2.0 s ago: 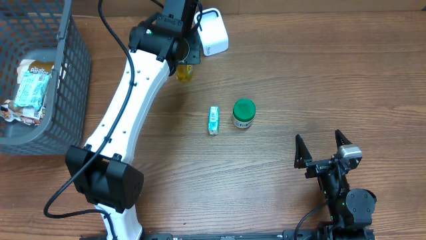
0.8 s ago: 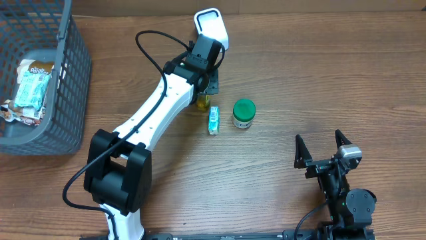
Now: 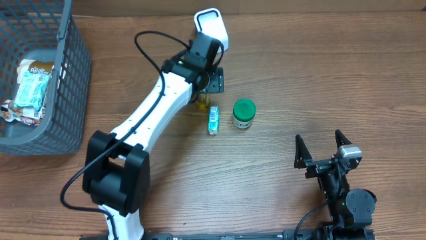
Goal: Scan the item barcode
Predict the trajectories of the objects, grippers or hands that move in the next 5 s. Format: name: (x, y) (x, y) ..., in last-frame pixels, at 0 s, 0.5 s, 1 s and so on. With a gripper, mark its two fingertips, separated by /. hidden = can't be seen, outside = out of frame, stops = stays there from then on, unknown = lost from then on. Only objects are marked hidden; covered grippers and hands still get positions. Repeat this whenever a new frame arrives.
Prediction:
robot's left gripper: (192, 80)/(216, 78) (135, 47)/(171, 37) (119, 56)/(154, 45) (119, 56)/(154, 45) (119, 56)/(154, 45) (119, 56)/(154, 45) (119, 56)/(154, 45) (120, 55)/(155, 44) (111, 42)/(150, 40) outside/(8, 16) outside/(23, 84)

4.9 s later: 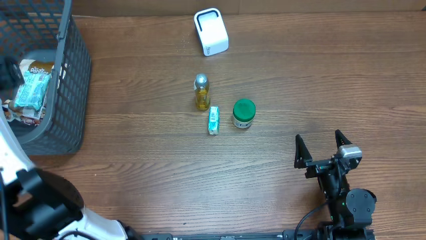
brown and cream snack bag: (28, 93) (28, 93) (28, 92) (29, 91) (24, 74) (19, 42) (105, 60) (148, 97) (162, 112) (162, 113) (160, 118)
teal plastic packet: (32, 90) (32, 90) (36, 88) (36, 87) (30, 75) hidden (97, 48) (144, 89) (160, 109) hidden hidden
robot's left gripper: outside/(13, 76) (9, 96)/(45, 93) (22, 100)/(55, 99) (30, 102)/(43, 102) (12, 80)/(24, 77) (11, 51)/(24, 47) (106, 70)/(116, 69) (149, 110)/(156, 108) (159, 124)/(166, 123) (156, 122)/(163, 120) (155, 126)/(167, 123)

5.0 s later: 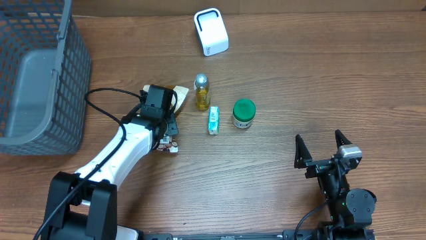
robot's left gripper: (155, 126)/(167, 123) (146, 123)/(177, 118) (121, 81)/(158, 79) (63, 45)/(106, 38) (57, 51)/(100, 43) stops
robot's right gripper: (300, 137)/(335, 131) (300, 137)/(335, 131) (300, 137)/(335, 131) (300, 137)/(335, 131) (300, 137)/(335, 131) (300, 137)/(335, 131) (300, 137)/(335, 131) (300, 137)/(335, 131) (300, 137)/(335, 131) (297, 137)/(328, 132) (299, 138)/(326, 134)

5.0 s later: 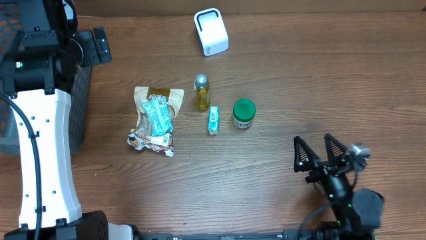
robot's right gripper: (299, 138)/(326, 134) (313, 115)/(345, 119) (280, 96)/(303, 106) (252, 110)/(281, 122) (239, 111)/(270, 121) (240, 101)/(271, 114) (237, 101)/(268, 114) (232, 103)/(261, 115) (230, 110)/(259, 121) (230, 110)/(259, 121) (236, 109)/(258, 117)

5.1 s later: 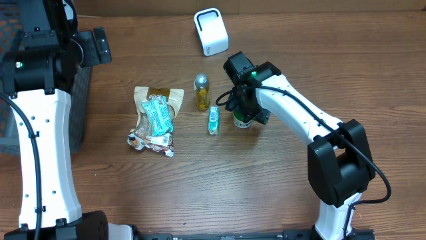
white jar with green lid: (244, 113) (246, 118) (249, 123) stops
robot's right gripper: (236, 109)/(258, 117) (241, 112)/(258, 118) (243, 121)/(260, 122) (235, 125)/(266, 123) (234, 119)/(265, 123) (234, 117)/(265, 123) (238, 120)/(263, 128) (239, 119)/(259, 126) (233, 116)/(263, 126) (235, 122)/(263, 131) (236, 121)/(261, 129)

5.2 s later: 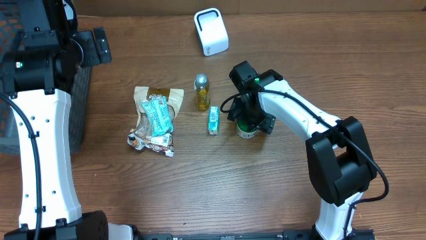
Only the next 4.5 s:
white jar with green lid: (247, 124) (247, 124) (248, 124) (248, 127) (240, 139) (235, 147) (232, 150) stops
robot's right gripper: (237, 120)/(261, 128) (238, 123)/(262, 131) (238, 124)/(261, 131) (242, 128)/(260, 134) (229, 137)/(247, 147) (224, 148)/(242, 160) (221, 147)/(238, 160) stops

